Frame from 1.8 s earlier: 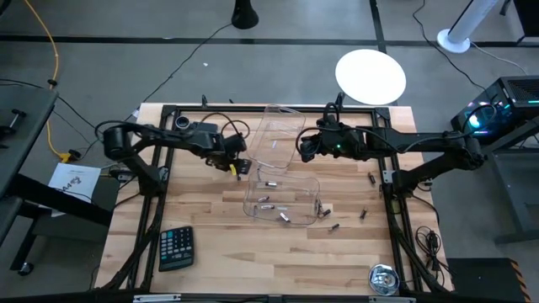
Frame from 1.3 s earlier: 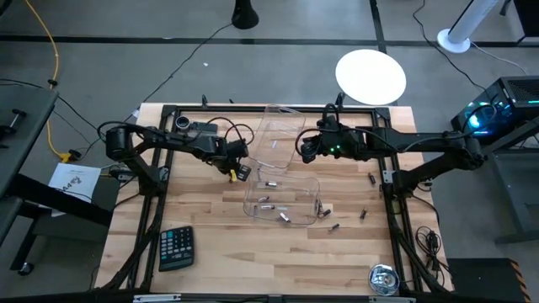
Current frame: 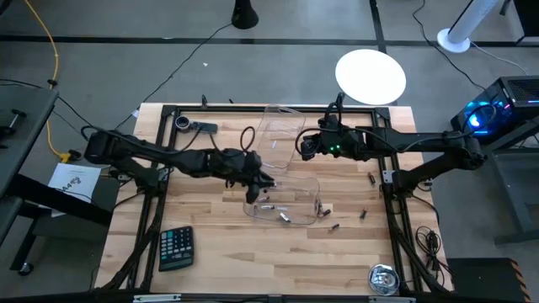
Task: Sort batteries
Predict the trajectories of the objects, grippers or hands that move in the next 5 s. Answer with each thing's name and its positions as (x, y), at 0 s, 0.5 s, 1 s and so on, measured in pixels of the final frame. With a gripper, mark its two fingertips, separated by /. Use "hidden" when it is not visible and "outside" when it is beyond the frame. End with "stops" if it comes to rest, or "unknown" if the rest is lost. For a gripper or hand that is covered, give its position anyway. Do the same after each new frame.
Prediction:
large clear plastic container: (281, 199) (281, 199) (281, 199) (281, 199) (281, 199) (287, 209) (292, 216) (295, 217) stops
silver battery: (270, 184) (270, 185) (270, 186) (270, 186) (270, 186) (274, 197) (277, 207) (279, 210) (284, 204) (285, 199) (285, 199)
silver battery: (264, 199) (264, 201) (265, 203) (265, 204) (265, 204) (269, 208) (273, 213) (275, 216) stops
silver battery: (268, 207) (267, 207) (267, 208) (267, 208) (267, 208) (272, 213) (275, 218) (277, 220) stops
silver battery: (285, 217) (285, 217) (285, 217) (285, 217) (285, 217) (292, 226) (298, 233) (299, 234) stops
silver battery: hidden hidden (256, 189) (256, 189) (256, 189) (262, 200) (266, 207) (268, 208) stops
dark battery: (321, 208) (321, 208) (321, 208) (321, 208) (321, 208) (327, 207) (338, 207) (349, 207) (358, 208) stops
dark battery: (325, 213) (325, 213) (325, 213) (325, 213) (325, 213) (329, 215) (333, 219) (336, 223) stops
thin dark battery: (318, 208) (318, 208) (318, 208) (318, 208) (318, 208) (324, 209) (335, 211) (345, 212) (354, 213) stops
robot's left gripper: (274, 181)/(274, 183) (274, 175)/(275, 182) (246, 150)/(248, 153) (248, 164)/(248, 164) (267, 161)/(267, 161) (265, 177)/(265, 177) (263, 169)/(263, 169) (267, 179)/(267, 179) (262, 177)/(262, 177) (256, 168)/(256, 168) (256, 171)/(257, 174)

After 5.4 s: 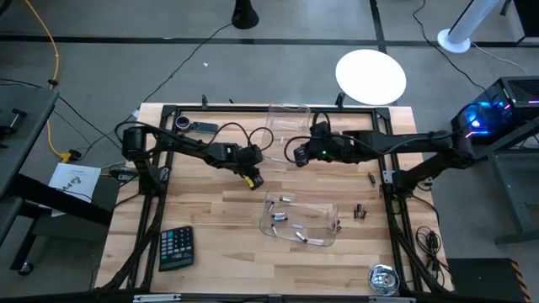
large clear plastic container: (298, 219) (298, 219) (298, 219) (298, 219) (298, 219) (297, 221) (292, 227) stops
robot's left gripper: (252, 170)/(255, 176) (251, 175)/(251, 175) (268, 186)/(268, 186) (267, 187)/(267, 187) (238, 141)/(238, 141) stops
robot's right gripper: (302, 146)/(302, 146) (299, 147)/(299, 147) (304, 129)/(304, 129) (318, 144)/(318, 144) (363, 190)/(363, 190) (379, 198)/(379, 198) (381, 192)/(381, 192) (385, 190)/(385, 190) (382, 193)/(382, 193) (361, 188)/(361, 188) (377, 182)/(377, 182)

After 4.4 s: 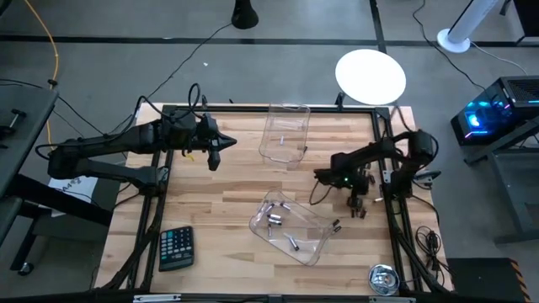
thin silver battery: (378, 199) (378, 201) (378, 201) (378, 201) (378, 201) (378, 201) (378, 209) (375, 218) (372, 224) hidden hidden
dark battery: (371, 178) hidden hidden hidden hidden (355, 150) stops
dark battery: (363, 214) (363, 214) (363, 214) (363, 214) (363, 214) (363, 214) (363, 214) hidden hidden hidden (340, 206)
dark battery: (359, 208) (359, 208) (359, 208) (359, 208) (359, 208) (359, 208) hidden hidden hidden hidden (340, 199)
thin dark battery: (353, 212) (353, 212) (353, 212) (353, 212) (353, 212) (353, 212) (353, 212) hidden hidden hidden (331, 206)
robot's right gripper: (366, 191)/(366, 191) (377, 182)/(377, 182) (372, 179)/(372, 179) (375, 178)/(375, 178) (380, 181)/(380, 181) (382, 185)/(382, 185) (381, 200)/(381, 200) (376, 214)/(376, 214) (368, 210)/(368, 210) (372, 229)/(373, 228) (371, 230)/(376, 222)

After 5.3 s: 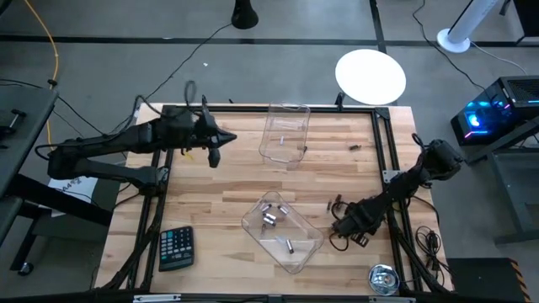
dark battery: (355, 147) (355, 147) (355, 147) (355, 147) hidden (355, 147) hidden hidden hidden (267, 147) (266, 147)
robot's left gripper: (236, 136)/(236, 136) (227, 124)/(227, 124) (228, 126)/(228, 126) (228, 126)/(228, 126) (238, 134)/(238, 134) (240, 140)/(240, 140) (237, 144)/(237, 144) (230, 132)/(230, 132) (223, 118)/(223, 118) (228, 128)/(228, 128) (225, 131)/(225, 131)
robot's right gripper: (374, 225)/(374, 224) (332, 223)/(332, 222) (297, 233)/(298, 230) (300, 217)/(303, 211) (322, 154)/(327, 150) (349, 142)/(355, 144) (351, 148)/(356, 152) (347, 142)/(349, 143) (297, 126)/(299, 126) (309, 132)/(318, 132) (309, 143)/(314, 144)

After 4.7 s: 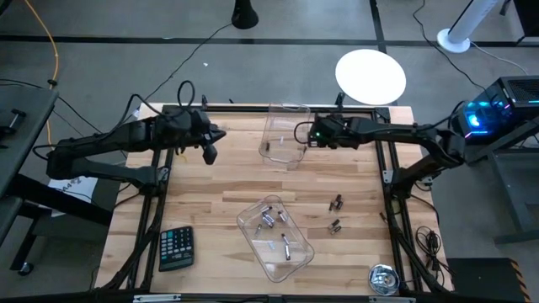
small clear plastic container: (285, 136) (282, 136) (279, 135) (274, 134) stops
robot's right gripper: (323, 140)/(330, 140) (302, 146)/(307, 146) (302, 149)/(307, 150) (302, 151)/(307, 153) (305, 144)/(310, 145) (314, 143)/(319, 141) (313, 147)/(316, 145) (305, 133)/(305, 133) (278, 144)/(284, 142) (329, 188)/(339, 186) (343, 202)/(353, 205)

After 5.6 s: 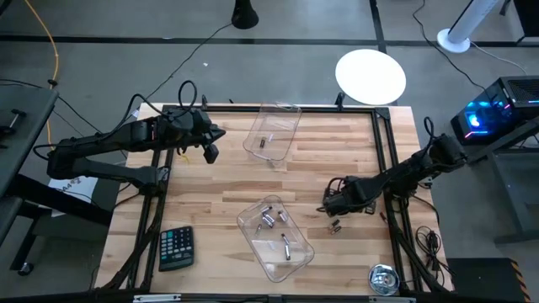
dark battery: hidden hidden hidden hidden (271, 133) (263, 129) stops
dark battery: hidden hidden hidden hidden (313, 161) hidden hidden hidden hidden hidden (251, 151)
robot's left gripper: (225, 131)/(225, 131) (225, 131)/(225, 131) (225, 132)/(225, 132) (225, 132)/(225, 132) (225, 132)/(225, 132) (227, 133)/(227, 133) (231, 140)/(231, 140) stops
robot's right gripper: (339, 201)/(349, 204) (342, 207)/(349, 208) (350, 203)/(351, 203) (296, 143)/(297, 143) (284, 125)/(291, 126) (307, 149)/(316, 152) (299, 144)/(307, 147) (315, 158)/(319, 157) (311, 140)/(313, 140) (277, 135)/(282, 135) (318, 183)/(327, 181)

